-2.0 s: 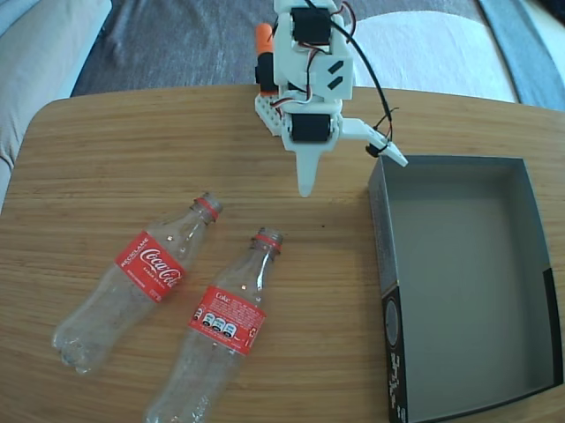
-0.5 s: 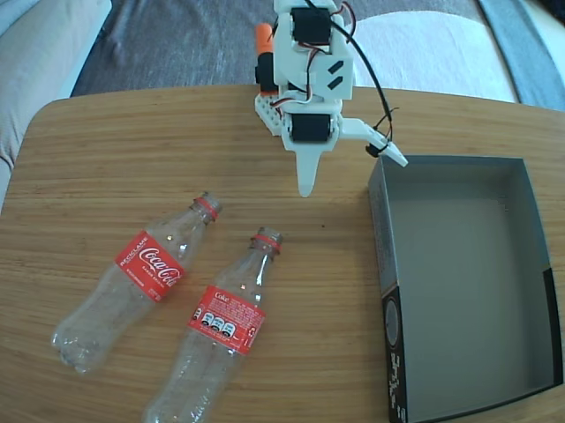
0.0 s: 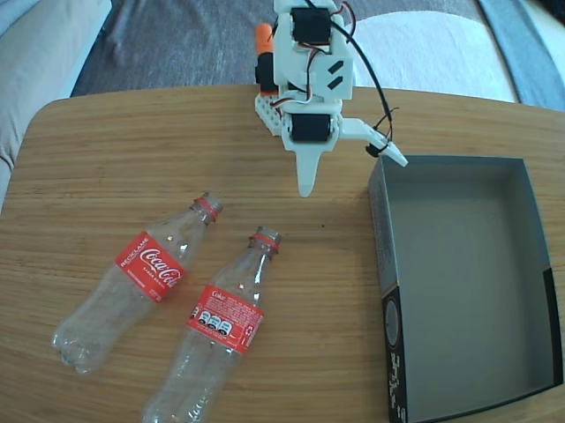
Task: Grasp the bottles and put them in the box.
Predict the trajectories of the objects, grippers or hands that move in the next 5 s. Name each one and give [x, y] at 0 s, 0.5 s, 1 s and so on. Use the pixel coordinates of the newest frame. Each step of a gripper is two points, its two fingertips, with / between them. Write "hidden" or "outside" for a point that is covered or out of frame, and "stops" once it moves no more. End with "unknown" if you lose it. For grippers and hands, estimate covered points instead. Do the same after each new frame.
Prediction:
gripper: [306, 192]/[306, 192] [306, 192]/[306, 192] [306, 192]/[306, 192] [307, 192]/[307, 192] [295, 180]/[295, 180] [294, 180]/[294, 181] [344, 185]/[344, 186] [371, 197]/[377, 201] [322, 196]/[361, 226] [306, 184]/[364, 237] [302, 207]/[364, 249]

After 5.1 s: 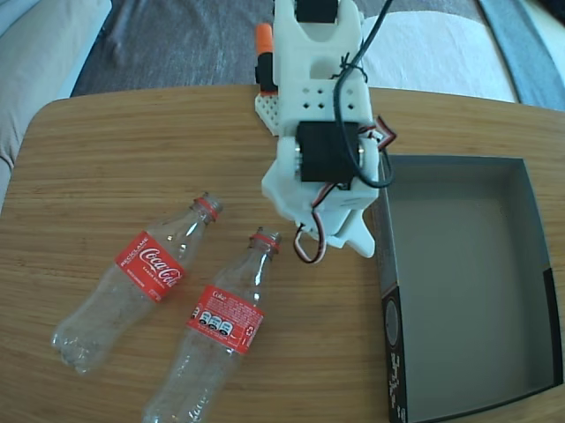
clear plastic bottle with red Coke nutrition label: [215, 332] [215, 332] [215, 332] [215, 332] [216, 333] [217, 333] [219, 334] [221, 335] [221, 335] [218, 334] [207, 341]
gripper: [297, 212]/[360, 253] [249, 206]/[307, 253] [236, 231]/[291, 283] [254, 223]/[308, 272] [253, 230]/[304, 279] [253, 235]/[304, 282] [251, 236]/[310, 275] [250, 240]/[308, 278] [251, 246]/[307, 283] [252, 249]/[298, 280] [248, 255]/[262, 268]

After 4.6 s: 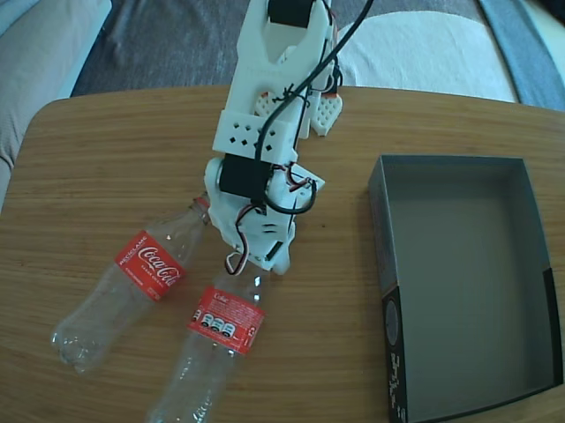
clear plastic bottle with red Coke nutrition label: [217, 334] [203, 343] [192, 349] [283, 332] [434, 302] [482, 263] [470, 265] [466, 276] [461, 286] [455, 290] [448, 294]
gripper: [252, 249]/[281, 271] [248, 255]/[262, 268] [250, 258]/[266, 272] [316, 209]/[336, 223] [406, 190]/[431, 198] [433, 151]/[454, 156] [419, 156]/[438, 161] [424, 170]/[443, 175] [419, 184]/[437, 189] [409, 188]/[427, 195] [408, 190]/[439, 201]

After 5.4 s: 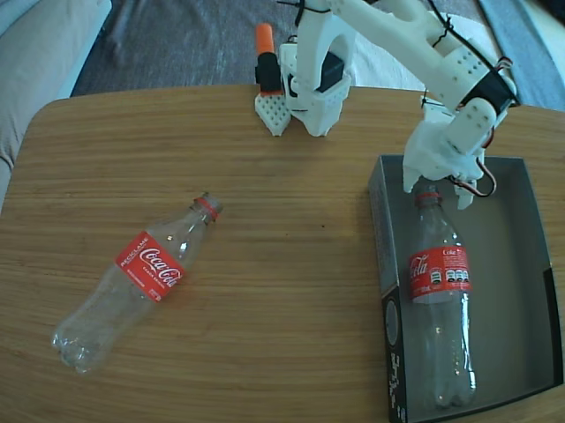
gripper: [408, 190]/[452, 206] [412, 202]/[462, 227] [325, 232]/[370, 280] [201, 196]/[212, 249] [210, 182]/[244, 222] [222, 171]/[257, 207] [206, 195]/[241, 236] [187, 193]/[223, 231] [191, 198]/[227, 235] [185, 209]/[220, 246] [191, 213]/[228, 249]

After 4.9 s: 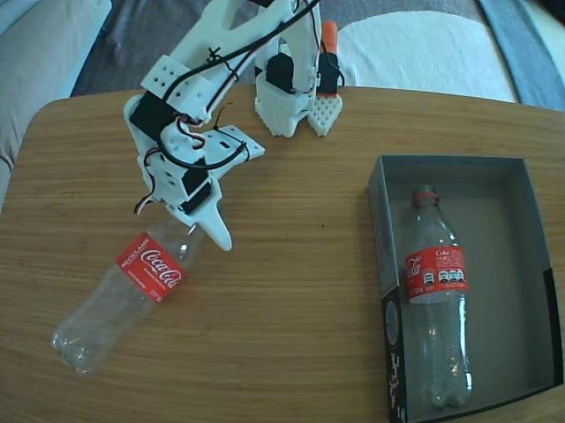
clear plastic bottle with red Coca-Cola logo label: [134, 285] [134, 284] [127, 280] [217, 298] [306, 315] [395, 332] [521, 287] [542, 242] [531, 264] [526, 282] [509, 290]
gripper: [189, 212]/[226, 249] [195, 217]/[221, 242] [194, 216]/[206, 227] [172, 257]/[186, 269] [276, 236]/[297, 246] [388, 230]/[413, 236] [476, 179]/[495, 179] [491, 148]/[507, 146] [491, 170]/[506, 170] [489, 191]/[504, 192] [488, 194]/[505, 196]

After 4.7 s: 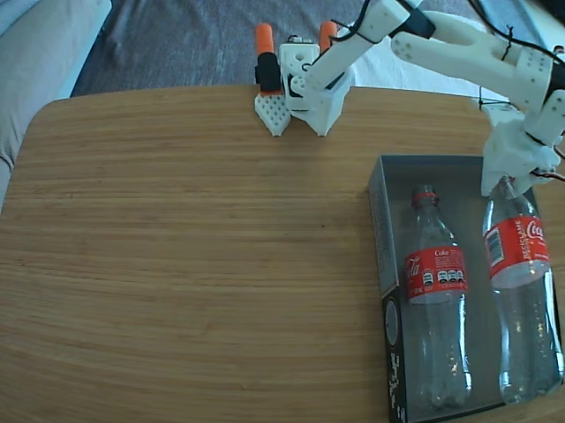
clear plastic bottle with red Coca-Cola logo label: [522, 287] [502, 291] [492, 294] stops
gripper: [488, 192]/[504, 193] [484, 195]/[530, 211] [471, 218]/[520, 245] [376, 270]/[421, 330] [304, 211]/[327, 274] [300, 198]/[297, 248] [299, 198]/[297, 239] [299, 192]/[290, 227] [298, 191]/[290, 224] [298, 193]/[298, 194] [298, 192]/[298, 193]

